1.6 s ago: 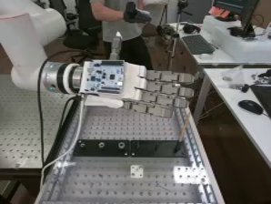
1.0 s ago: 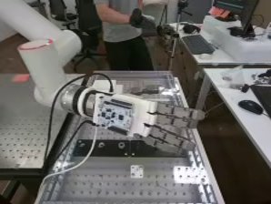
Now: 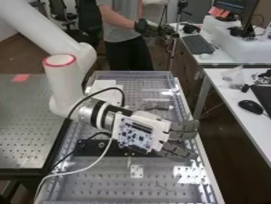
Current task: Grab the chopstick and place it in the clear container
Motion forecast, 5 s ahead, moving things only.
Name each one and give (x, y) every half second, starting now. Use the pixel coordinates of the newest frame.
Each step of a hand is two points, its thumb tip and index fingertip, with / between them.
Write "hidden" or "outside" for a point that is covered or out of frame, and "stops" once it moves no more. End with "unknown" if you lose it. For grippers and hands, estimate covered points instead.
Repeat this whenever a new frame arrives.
wooden chopstick: (184, 130) (184, 130) (184, 130) (184, 130) (184, 130) (184, 130) hidden hidden hidden hidden (193, 102)
five-fingered robot hand: (172, 107)/(199, 123) (176, 110)/(196, 121) (180, 114)/(194, 118) (181, 118)/(194, 121) (182, 118)/(194, 121) (184, 118)/(193, 120) (184, 118)/(191, 120) (183, 120)/(188, 120) (186, 114)/(192, 114) (192, 105)/(201, 105) (195, 87)/(204, 88)
human hand in black glove on the left: (154, 26)/(162, 31) (156, 27)/(163, 31) (158, 27)/(164, 31) (158, 27)/(164, 32) (158, 27)/(164, 32) (159, 28)/(165, 31) (160, 28)/(164, 31) (161, 28)/(164, 31) (162, 26)/(165, 28) (164, 21)/(168, 24) (164, 12)/(167, 15)

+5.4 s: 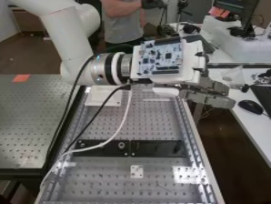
wooden chopstick: (189, 87) (182, 58) (171, 50) (165, 52) (159, 56) (153, 67) (153, 78) (155, 84) (157, 89) (158, 91) (158, 91)
five-fingered robot hand: (193, 64)/(203, 64) (185, 39)/(194, 36) (173, 32)/(181, 28) (168, 37)/(176, 34) (163, 43)/(170, 41) (159, 55)/(167, 54) (160, 71)/(167, 72) (163, 79)/(170, 79) (164, 81)/(173, 83) (164, 78)/(177, 82) (165, 62)/(187, 66)
human hand in black glove on the left: (162, 4)/(166, 6) outside outside outside (150, 7)/(153, 10) (149, 11)/(152, 14) (148, 15)/(151, 18) (149, 17)/(152, 20) (150, 17)/(154, 20) (151, 14)/(156, 18) (152, 7)/(160, 11)

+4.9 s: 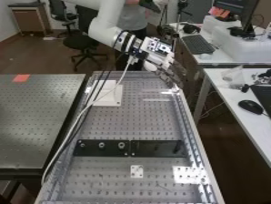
five-fingered robot hand: (166, 68)/(186, 73) (163, 37)/(191, 40) (166, 32)/(195, 37) (169, 27)/(200, 34) (174, 23)/(204, 30) (178, 20)/(207, 26) (179, 18)/(207, 23) (177, 17)/(206, 21) (175, 14)/(205, 18) (172, 11)/(203, 15) (171, 14)/(199, 18)
bare human hand on the right: outside outside outside outside outside (189, 44)/(198, 46) (190, 44)/(198, 45) (190, 43)/(198, 44) outside (162, 47)/(165, 52) (162, 47)/(165, 52)

